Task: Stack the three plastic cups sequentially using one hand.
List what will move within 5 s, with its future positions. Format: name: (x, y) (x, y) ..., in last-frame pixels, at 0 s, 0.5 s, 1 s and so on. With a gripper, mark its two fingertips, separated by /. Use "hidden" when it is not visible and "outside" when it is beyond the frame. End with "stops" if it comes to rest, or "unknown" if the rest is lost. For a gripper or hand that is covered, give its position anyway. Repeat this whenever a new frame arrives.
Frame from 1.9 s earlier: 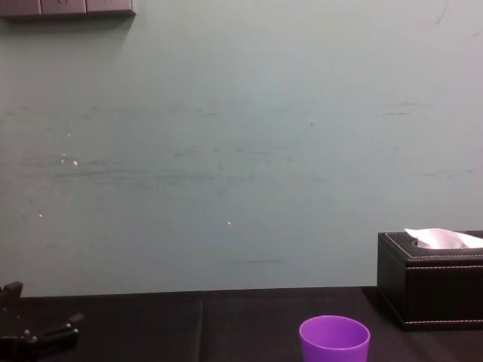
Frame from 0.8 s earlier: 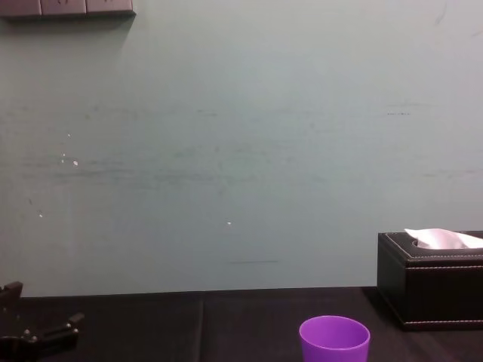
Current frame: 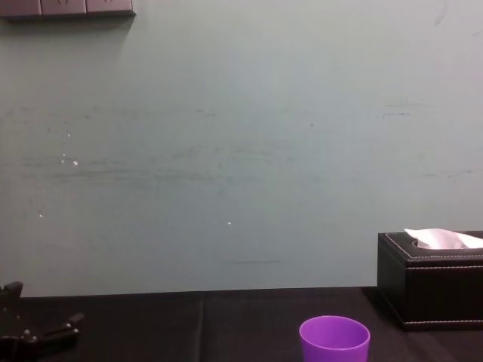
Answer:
yellow-green plastic cup: hidden (456, 360) (447, 287) (386, 261) (356, 274) (337, 286) (334, 295) (334, 300) (334, 300) (334, 333) (334, 353)
right gripper: outside (435, 360)/(466, 342) (422, 272)/(453, 247) (356, 247)/(389, 225) (328, 263)/(361, 239) (309, 276)/(342, 251) (307, 285)/(340, 260) (308, 291)/(340, 265) (306, 292)/(341, 263) (305, 294)/(342, 261) (310, 295)/(347, 260)

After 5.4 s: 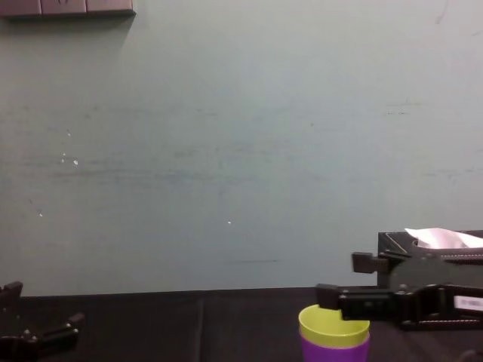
blue plastic cup: hidden hidden hidden hidden hidden hidden hidden hidden (321, 360) (324, 326) (329, 267)
right gripper: (321, 296)/(357, 262) (345, 326)/(381, 308) (369, 356)/(406, 353) outside outside outside outside outside (298, 360)/(334, 360) (303, 324)/(337, 318) (311, 262)/(340, 245)

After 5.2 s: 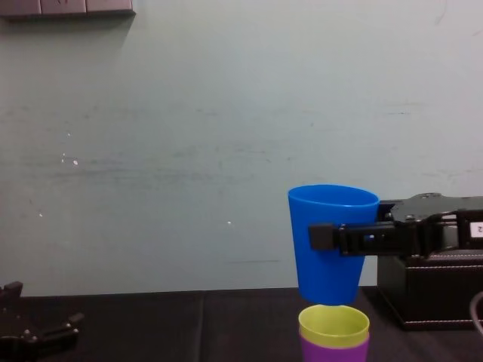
blue plastic cup: (331, 243) (328, 258) (327, 272) (330, 284) (331, 291) (333, 323) (334, 343) stops
right gripper: (314, 237)/(342, 216) (310, 253)/(337, 230) (310, 268)/(336, 243) (313, 282)/(338, 256) (314, 289)/(339, 263) (313, 292)/(342, 264) (312, 293)/(344, 264) (319, 286)/(352, 258) (373, 270)/(399, 244) (426, 276)/(455, 251) (446, 290)/(481, 265)

